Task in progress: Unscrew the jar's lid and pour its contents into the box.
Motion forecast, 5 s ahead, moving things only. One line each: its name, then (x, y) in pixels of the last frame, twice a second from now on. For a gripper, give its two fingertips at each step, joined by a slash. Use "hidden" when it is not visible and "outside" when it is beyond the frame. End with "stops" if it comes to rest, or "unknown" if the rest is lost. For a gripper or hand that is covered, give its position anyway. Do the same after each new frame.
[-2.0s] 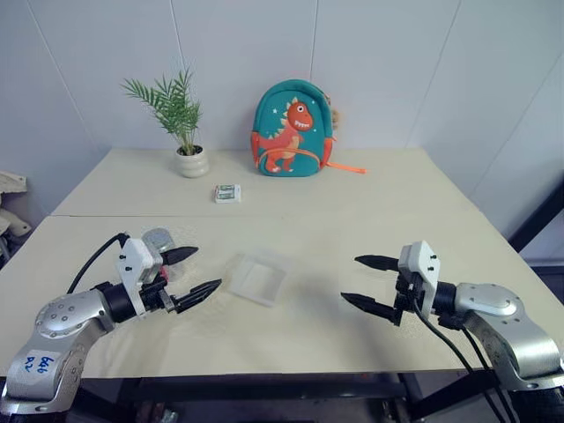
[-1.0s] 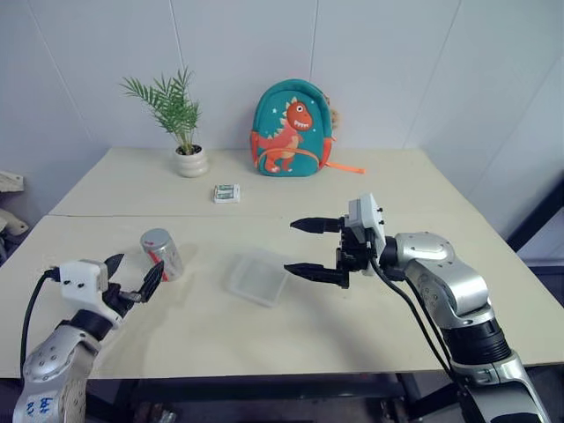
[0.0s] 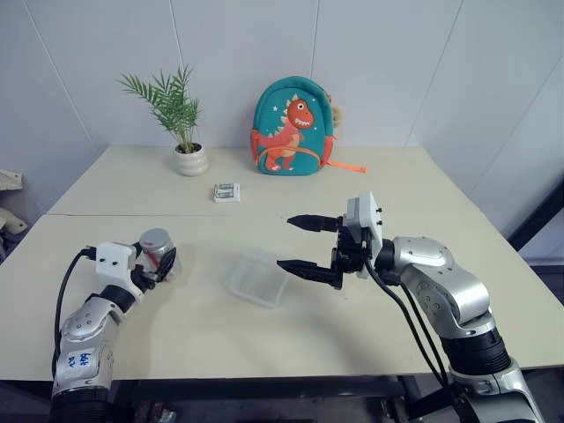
silver jar: (162, 256) (190, 256) (227, 256) (257, 256) (262, 250) (261, 251) (261, 250) (263, 253) (267, 259) (262, 261) (259, 259)
round grey jar lid: (154, 239) (184, 237) (223, 237) (256, 236) (261, 230) (259, 231) (260, 230) (262, 231) (265, 238) (259, 238) (257, 237)
left gripper: (144, 241)/(176, 247) (179, 240)/(200, 251) (219, 237)/(235, 257) (253, 235)/(264, 262) (257, 230)/(267, 256) (256, 231)/(267, 256) (257, 230)/(269, 255) (259, 232)/(272, 256) (265, 240)/(277, 264) (261, 242)/(274, 266) (258, 241)/(270, 263)
right gripper: (286, 220)/(277, 262) (275, 219)/(262, 258) (261, 218)/(244, 254) (251, 218)/(229, 249) (254, 217)/(232, 247) (253, 212)/(231, 240) (255, 213)/(234, 238) (255, 217)/(242, 239) (251, 224)/(253, 251) (254, 227)/(249, 264) (252, 216)/(252, 257)

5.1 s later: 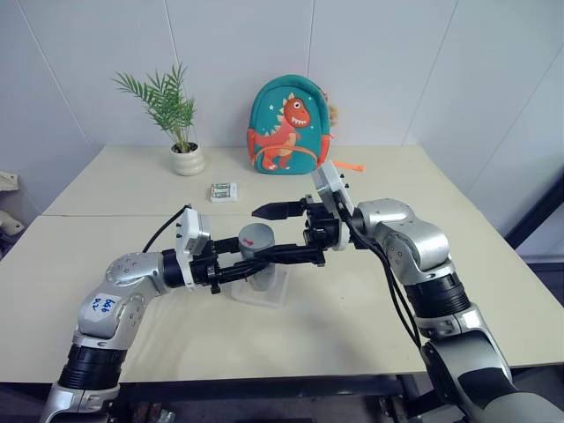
right gripper: (251, 213)/(253, 255) (241, 219)/(238, 257) (245, 215)/(241, 252) (269, 211)/(265, 244) (283, 207)/(278, 239) (251, 212)/(247, 249) (241, 214)/(238, 251) (250, 208)/(246, 243) (291, 199)/(286, 229) (278, 202)/(274, 234) (242, 210)/(236, 245)

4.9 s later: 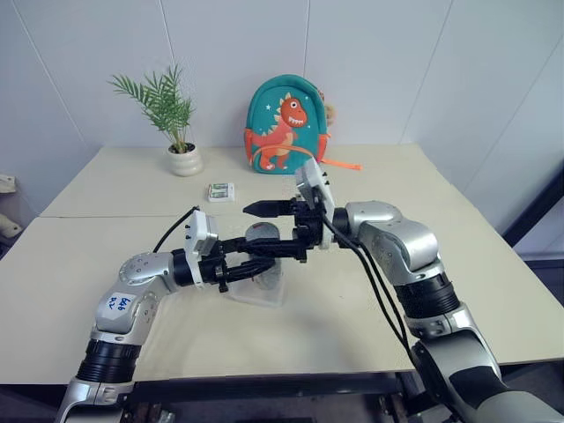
silver jar: (264, 257) (264, 257) (264, 256) (264, 256) (264, 257) (264, 257) (265, 257) (265, 257) (262, 253) (255, 244) (248, 234)
round grey jar lid: (263, 234) (263, 234) (263, 234) (263, 234) (263, 234) (263, 234) (263, 235) (264, 227) (281, 223) (322, 244) (363, 264)
left gripper: (264, 239)/(276, 261) (264, 239)/(276, 261) (264, 239)/(276, 260) (264, 238)/(276, 259) (264, 239)/(276, 261) (264, 239)/(276, 261) (264, 239)/(276, 261) (265, 239)/(277, 261) (262, 235)/(274, 257) (254, 226)/(266, 247) (247, 218)/(259, 238)
right gripper: (242, 210)/(237, 245) (241, 210)/(236, 245) (250, 210)/(247, 244) (260, 209)/(256, 243) (270, 204)/(267, 235) (253, 214)/(253, 249) (250, 221)/(249, 253) (248, 216)/(248, 240) (268, 212)/(265, 232) (318, 231)/(305, 248) (368, 250)/(345, 264)

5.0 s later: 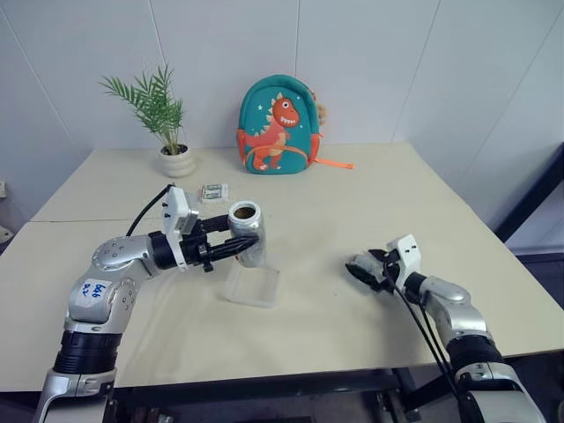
silver jar: (248, 234) (225, 220) (216, 227) (215, 199) (249, 211) (219, 181) (169, 223) (170, 262) (168, 270) stops
left gripper: (247, 218)/(259, 238) (222, 204)/(237, 225) (216, 211)/(227, 231) (214, 186)/(220, 209) (249, 214)/(265, 220) (224, 179)/(238, 181) (161, 216)/(184, 224) (154, 247)/(185, 257) (154, 255)/(191, 268) (165, 255)/(194, 279) (175, 255)/(197, 291)
right gripper: (368, 250)/(345, 264) (340, 211)/(331, 249) (335, 233)/(330, 275) (335, 231)/(325, 271) (329, 217)/(315, 250) (327, 215)/(311, 246) (325, 223)/(312, 256) (322, 237)/(311, 271) (326, 240)/(316, 275) (323, 241)/(317, 280) (321, 242)/(319, 284)

